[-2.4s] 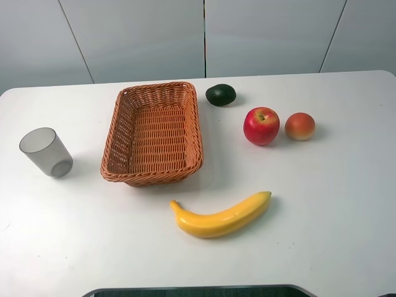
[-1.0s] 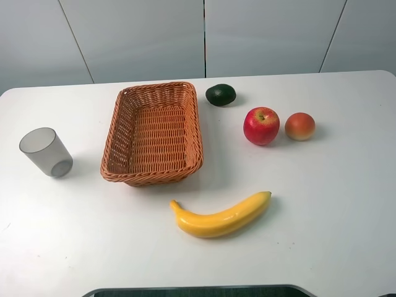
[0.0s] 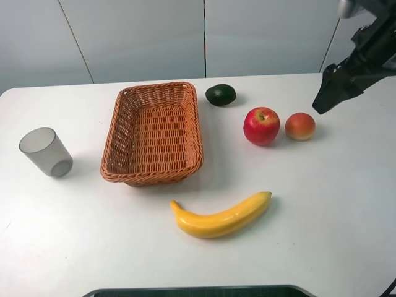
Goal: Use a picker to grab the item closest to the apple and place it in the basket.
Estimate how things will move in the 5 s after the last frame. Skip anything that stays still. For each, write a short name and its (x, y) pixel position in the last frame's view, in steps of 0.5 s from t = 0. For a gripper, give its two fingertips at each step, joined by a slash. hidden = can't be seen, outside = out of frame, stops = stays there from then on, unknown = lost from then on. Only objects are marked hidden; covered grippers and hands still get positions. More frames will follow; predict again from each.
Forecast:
orange-red peach: (300, 126) (300, 126) (300, 126) (300, 126) (300, 126) (300, 126) (300, 126) (300, 128) (299, 128) (303, 115) (284, 105)
black robot gripper: (319, 113)/(322, 98) (305, 119)/(310, 100) (296, 126)/(301, 105) (293, 134)/(299, 112) (292, 139)/(298, 117) (291, 144)/(298, 121) (290, 146)/(298, 122) (292, 143)/(298, 124) (293, 142)/(298, 125) (294, 129)/(304, 113) (272, 119)/(290, 104)

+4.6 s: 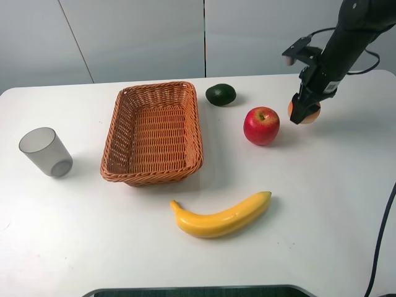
orange-red peach: (304, 110) (277, 104) (250, 98) (209, 98) (166, 102) (156, 104) (156, 117) (155, 119) (154, 123) (152, 127) (152, 129)
black robot gripper: (295, 124)/(306, 108) (264, 117)/(284, 102) (233, 111)/(262, 96) (192, 110)/(224, 96) (149, 111)/(181, 98) (141, 113)/(170, 100) (143, 126)/(170, 112) (145, 124)/(174, 110) (165, 103)/(202, 90) (185, 81)/(230, 70) (232, 69)/(284, 62)

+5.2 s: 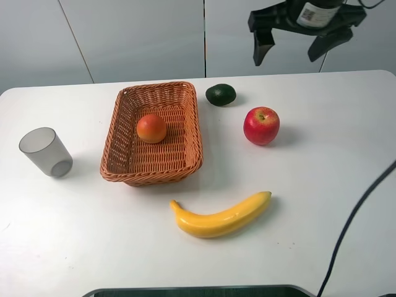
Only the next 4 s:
black robot gripper: (257, 66)/(311, 61) (325, 67)/(387, 63) outside outside outside outside outside outside outside

